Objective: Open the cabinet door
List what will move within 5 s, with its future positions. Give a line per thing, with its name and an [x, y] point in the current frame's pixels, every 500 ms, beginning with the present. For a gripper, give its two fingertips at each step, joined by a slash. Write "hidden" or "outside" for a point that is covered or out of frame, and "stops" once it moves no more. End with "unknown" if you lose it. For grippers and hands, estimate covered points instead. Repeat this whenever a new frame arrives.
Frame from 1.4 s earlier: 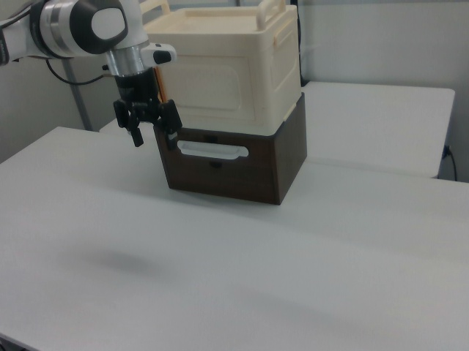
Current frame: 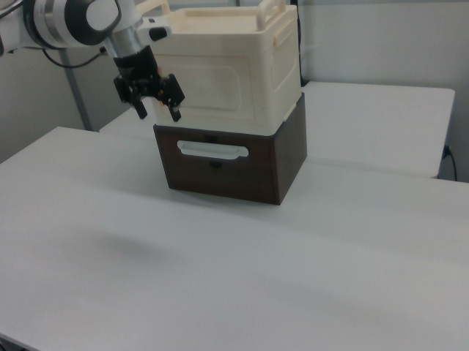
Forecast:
cream cabinet door with copper handle: [204, 87] [204, 87] [204, 87] [204, 87] [204, 87] [203, 88] [201, 93] [199, 100] [200, 107] [207, 111] [213, 114]
gripper: [177, 120]/[147, 118] [179, 92]/[149, 88] [163, 78]/[135, 76] [165, 82]/[140, 83] [169, 79]/[153, 81] [163, 81]/[157, 82] [154, 96]/[147, 96] [159, 113]/[127, 114] [155, 94]/[120, 93] [147, 82]/[112, 81] [161, 96]/[127, 94]

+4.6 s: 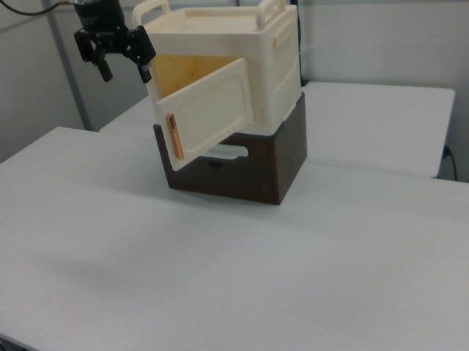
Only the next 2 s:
gripper: [147, 81]/[112, 80] [164, 99]/[130, 97] [170, 140]/[137, 136] [166, 142]/[135, 138] [161, 139]/[130, 135]

